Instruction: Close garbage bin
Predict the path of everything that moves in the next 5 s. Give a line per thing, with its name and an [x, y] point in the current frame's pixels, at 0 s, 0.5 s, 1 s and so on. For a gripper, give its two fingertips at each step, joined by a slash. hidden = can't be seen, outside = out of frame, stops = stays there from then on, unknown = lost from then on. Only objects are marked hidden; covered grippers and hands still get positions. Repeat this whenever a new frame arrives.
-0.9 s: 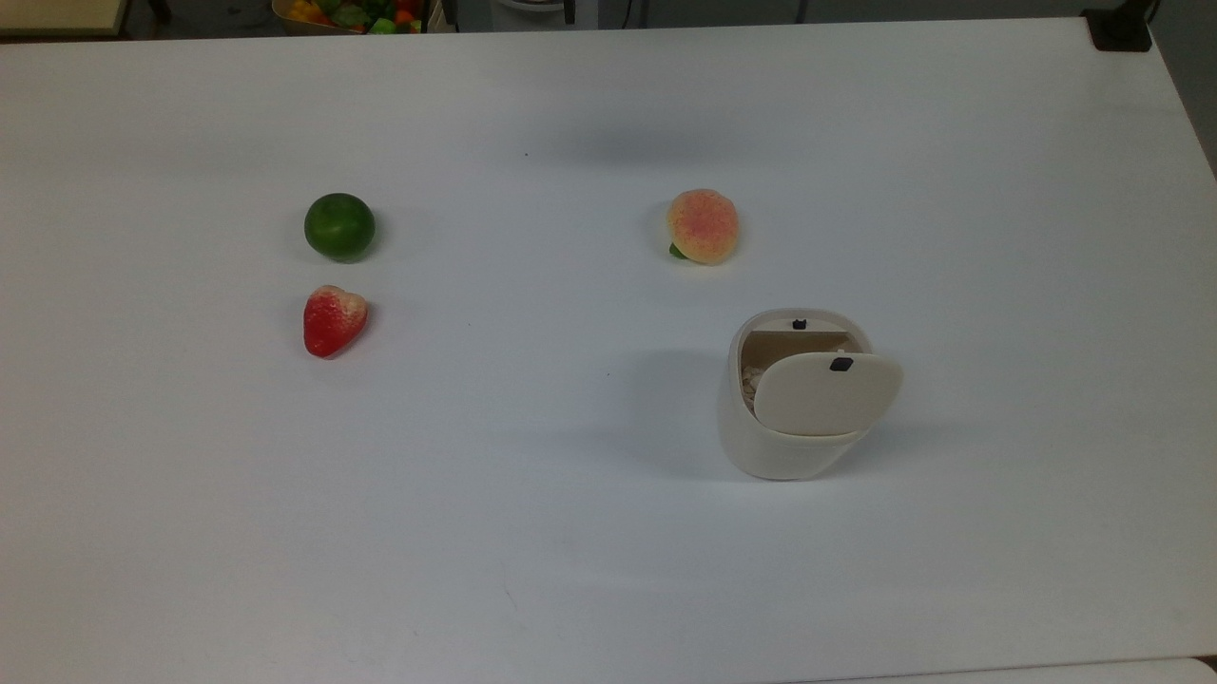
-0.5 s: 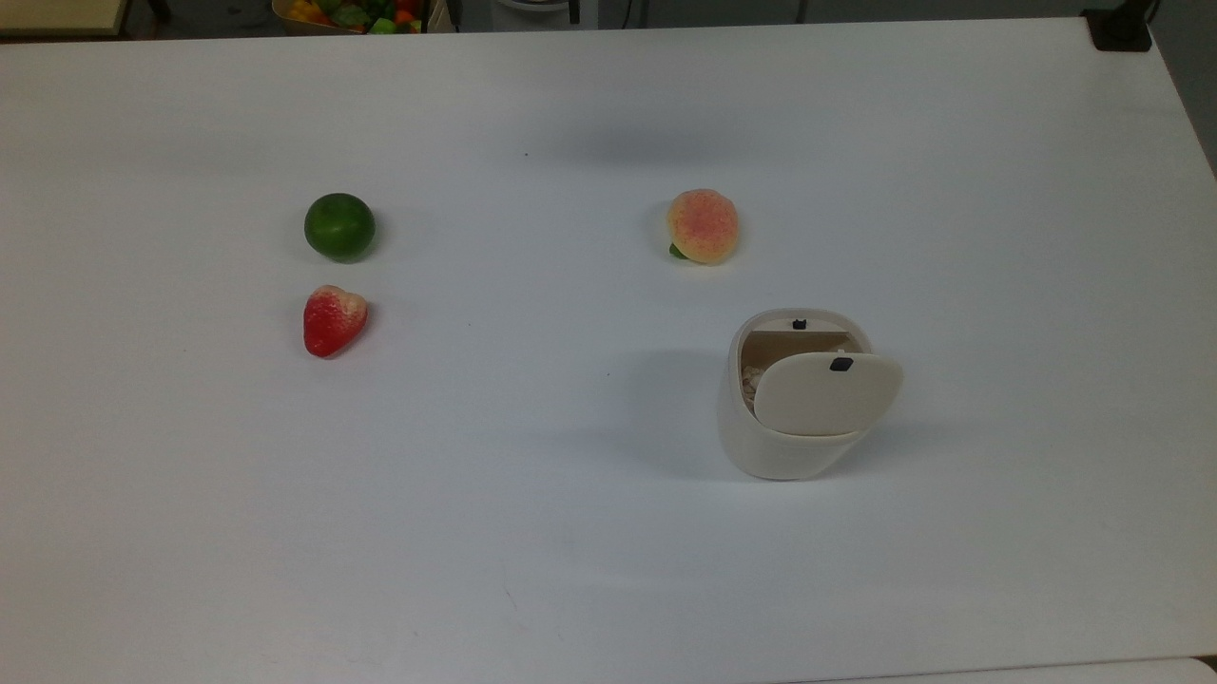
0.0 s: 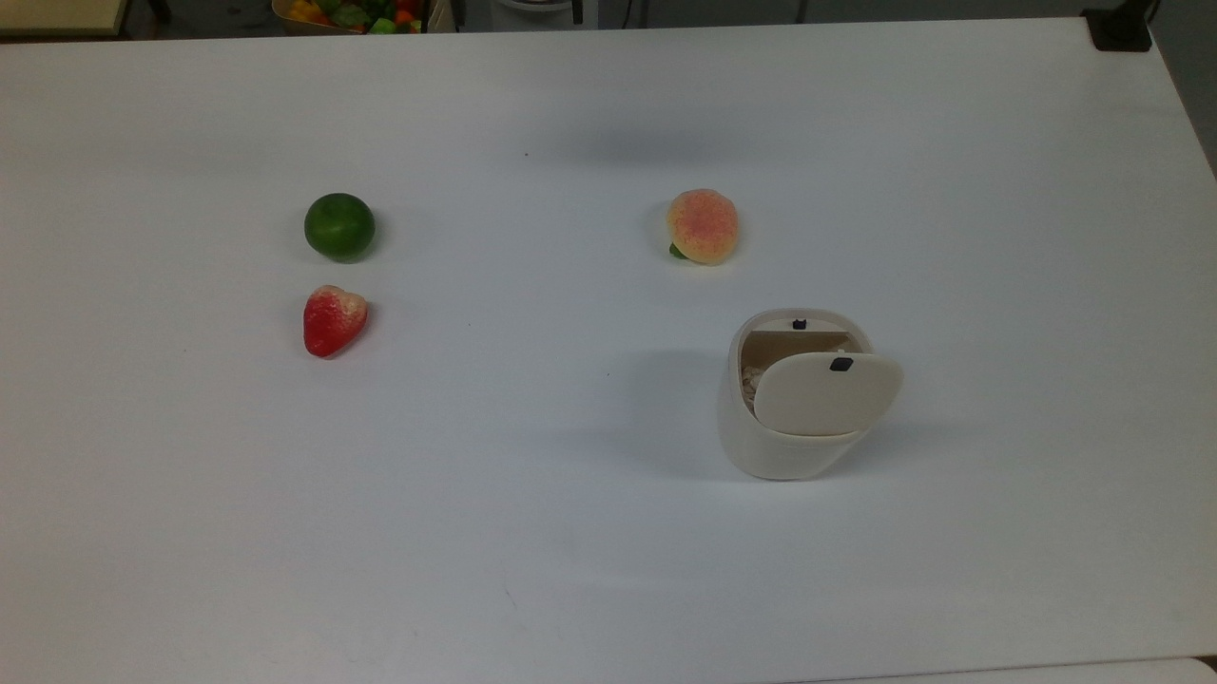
gripper: [468, 23]/[573, 22] [506, 38]/[548, 37] [544, 45]/[546, 45] [579, 88]/[580, 88] [634, 166]/[635, 166] [709, 254]/[710, 253] [794, 327]/[795, 327] [850, 370]/[852, 370] [846, 382]/[848, 382] [831, 387]/[832, 387] [808, 369]/[809, 369]

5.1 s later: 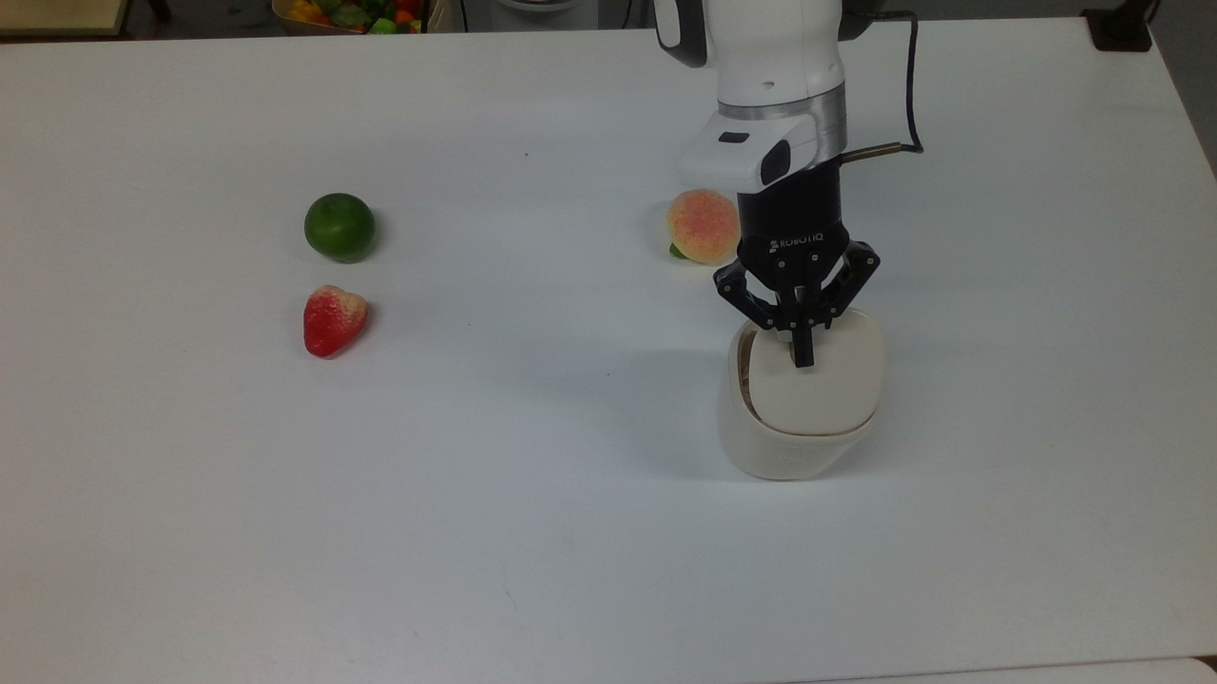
gripper: [803, 365]/[805, 365] [791, 360]/[792, 359] [791, 357]/[792, 357] [791, 357]/[791, 357] [792, 356]/[793, 356] [797, 354]/[798, 354] [795, 348]/[796, 348] [774, 308]/[778, 307] [656, 155]/[740, 151] [558, 16]/[663, 21] outside

